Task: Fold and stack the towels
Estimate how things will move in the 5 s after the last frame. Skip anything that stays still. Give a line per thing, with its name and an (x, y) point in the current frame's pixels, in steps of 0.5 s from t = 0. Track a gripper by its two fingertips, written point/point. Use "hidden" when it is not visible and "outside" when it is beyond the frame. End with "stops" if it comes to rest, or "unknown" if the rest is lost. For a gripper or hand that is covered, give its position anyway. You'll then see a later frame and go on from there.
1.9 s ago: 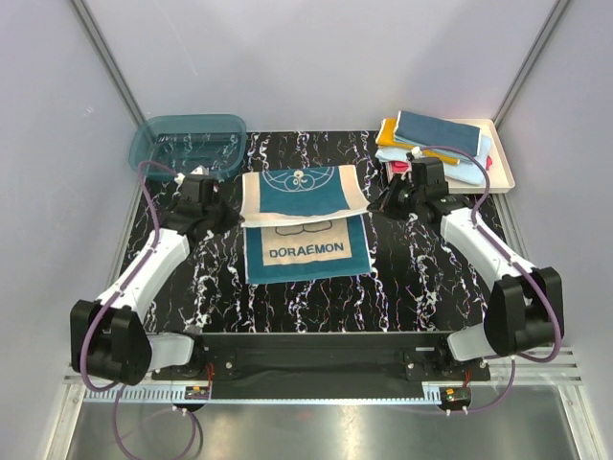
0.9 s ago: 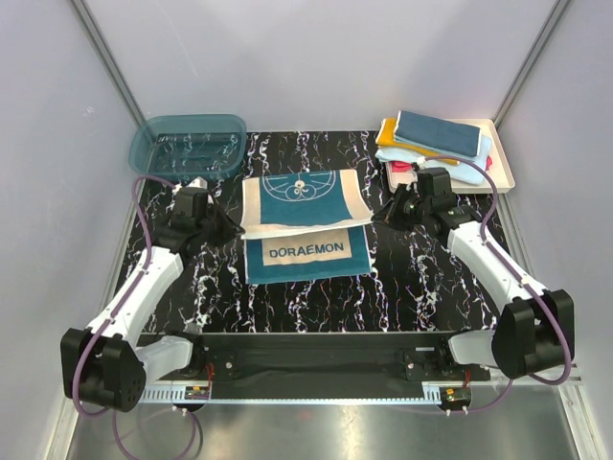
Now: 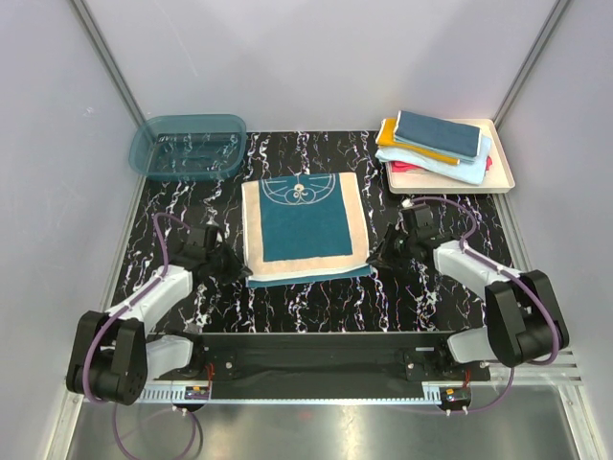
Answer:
teal and beige Doraemon towel: (306, 230) (306, 231) (307, 234) (308, 238) (309, 240) (306, 241) (306, 241) (307, 255) stops
robot's left gripper: (250, 272)/(250, 272) (249, 273)/(249, 273) (246, 267)/(246, 267) (249, 283)/(249, 283) (247, 284)/(252, 280) (234, 249)/(249, 238) (255, 230)/(266, 221) (255, 259)/(266, 248) (256, 227)/(268, 217) (291, 210)/(294, 207) (291, 210)/(294, 208)
robot's right gripper: (368, 261)/(368, 261) (372, 263)/(372, 263) (374, 262)/(374, 262) (374, 282)/(374, 282) (372, 285)/(376, 288) (369, 231)/(378, 236) (347, 223)/(353, 226) (348, 247)/(354, 251) (344, 218)/(347, 220) (311, 212)/(311, 212) (308, 208)/(308, 208)

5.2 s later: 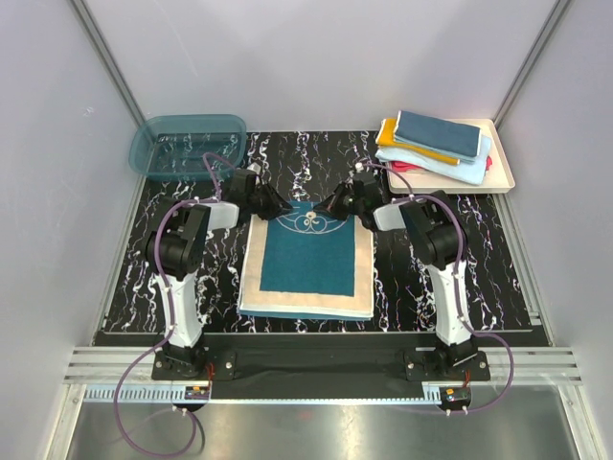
robot's left gripper: (288, 210)/(291, 207) (283, 208)/(287, 206) (271, 204)/(274, 201) (261, 202)/(264, 199) (251, 200)/(256, 196) (246, 201)/(253, 196) (244, 200)/(258, 193) (243, 204)/(258, 197) (245, 208)/(259, 203) (249, 206)/(260, 202) (252, 203)/(260, 200)
robot's right gripper: (315, 209)/(315, 209) (344, 207)/(344, 207) (351, 207)/(351, 207) (355, 207)/(355, 207) (363, 208)/(363, 208) (369, 203)/(369, 203) (372, 202)/(375, 204) (370, 201)/(376, 204) (366, 205)/(372, 207) stops

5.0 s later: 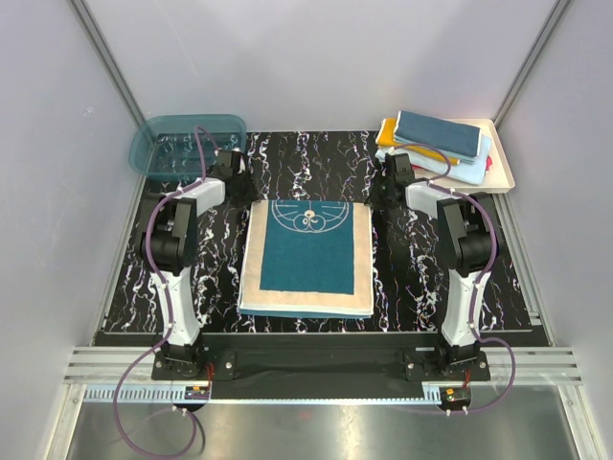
teal and beige Doraemon towel: (307, 260) (308, 255) (310, 234) (308, 230) (308, 244) (308, 247) (308, 249) stops
robot's left gripper: (252, 202)/(259, 200) (257, 197)/(257, 197) (257, 169)/(257, 169) (251, 176)/(251, 176) (250, 210)/(250, 210) (244, 224)/(244, 224) (242, 234)/(242, 234) (242, 245)/(242, 245) (242, 250)/(242, 250) (241, 247)/(241, 247) (241, 259)/(242, 259)
robot's right gripper: (366, 204)/(369, 205) (367, 201)/(367, 201) (368, 173)/(368, 173) (374, 184)/(374, 184) (377, 219)/(377, 219) (374, 224)/(374, 224) (375, 237)/(375, 237) (374, 247)/(374, 247) (374, 251)/(374, 251) (375, 250)/(375, 250) (375, 260)/(375, 260)

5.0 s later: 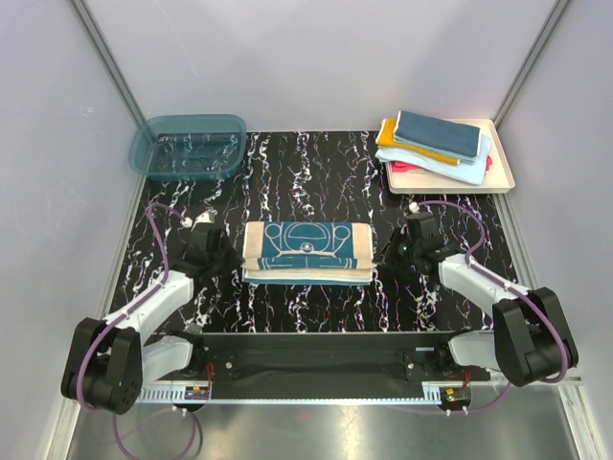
teal and beige Doraemon towel: (307, 254) (308, 254) (308, 254) (309, 255) (309, 255) (310, 255) (313, 252) (330, 217) (348, 182) (369, 156) (387, 124)
robot's left gripper: (241, 259)/(242, 259) (231, 257)/(241, 251) (244, 257)/(252, 253) (244, 269)/(250, 266) (245, 270)/(251, 267) (245, 270)/(251, 267) (246, 268)/(255, 263) (239, 224)/(252, 218) (241, 229)/(253, 226) stops
robot's right gripper: (375, 260)/(375, 260) (375, 260)/(385, 265) (370, 259)/(376, 262) (371, 275)/(378, 279) (363, 249)/(379, 256) (352, 250)/(369, 256) (361, 252)/(361, 252) (371, 193)/(371, 193) (374, 139)/(374, 139) (392, 112)/(392, 112) (398, 81)/(398, 81)

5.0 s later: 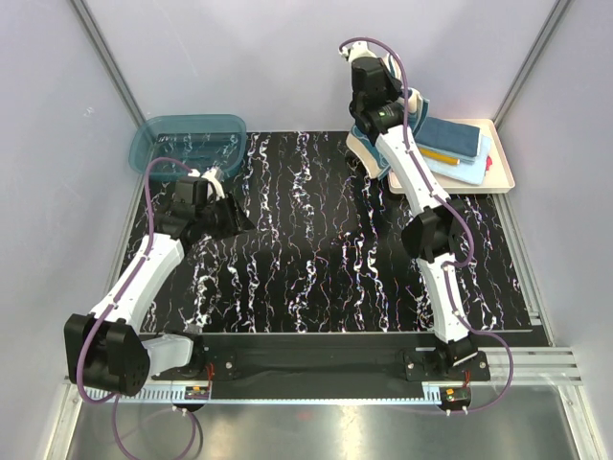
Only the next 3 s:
teal and beige Doraemon towel: (387, 125) (390, 110) (395, 99) (433, 103) (439, 124) (441, 128) (442, 130)
robot's right gripper: (398, 83)/(398, 83) (403, 63)/(403, 63) (413, 49)/(413, 49) (469, 61)/(469, 61) (489, 108)/(489, 108) (478, 120)/(501, 125) (465, 116)/(493, 129)

